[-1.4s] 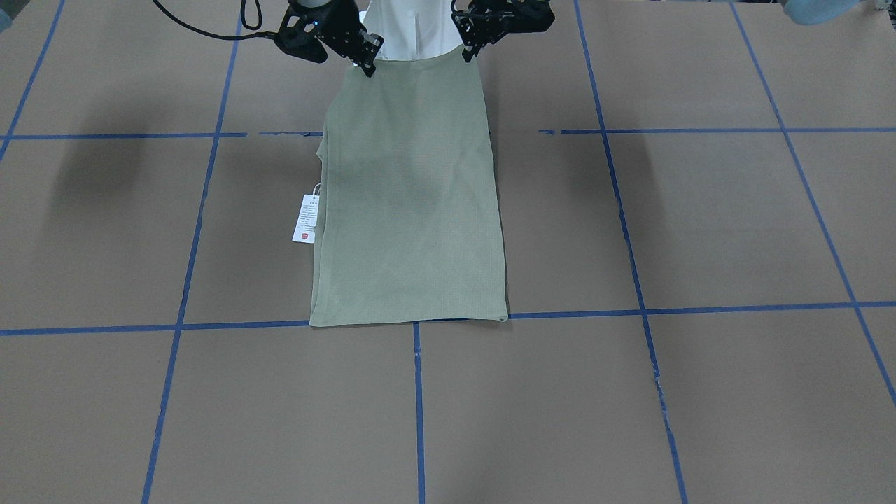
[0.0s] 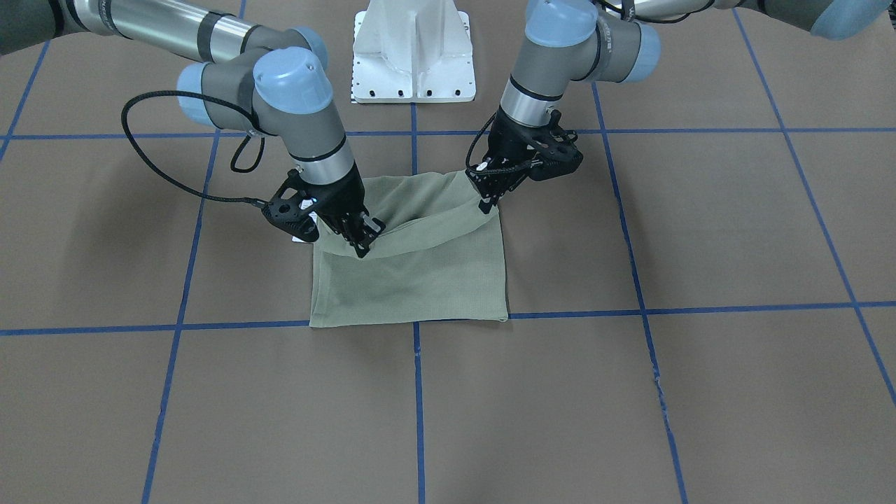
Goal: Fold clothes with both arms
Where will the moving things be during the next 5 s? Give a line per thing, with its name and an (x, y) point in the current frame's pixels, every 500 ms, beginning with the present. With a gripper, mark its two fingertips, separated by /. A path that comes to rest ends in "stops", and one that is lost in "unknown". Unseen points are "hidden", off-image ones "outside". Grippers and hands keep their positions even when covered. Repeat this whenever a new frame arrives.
robot's left gripper: (486, 212)/(485, 213) (496, 257)/(494, 258) (537, 296)/(507, 311) (563, 300)/(520, 317) (680, 310)/(628, 317) (894, 284)/(822, 278) outside outside outside outside outside
robot's right gripper: (364, 256)/(363, 256) (366, 277)/(365, 276) (371, 296)/(350, 285) (358, 321)/(319, 300) (262, 360)/(212, 344) (44, 362)/outside outside outside outside outside outside

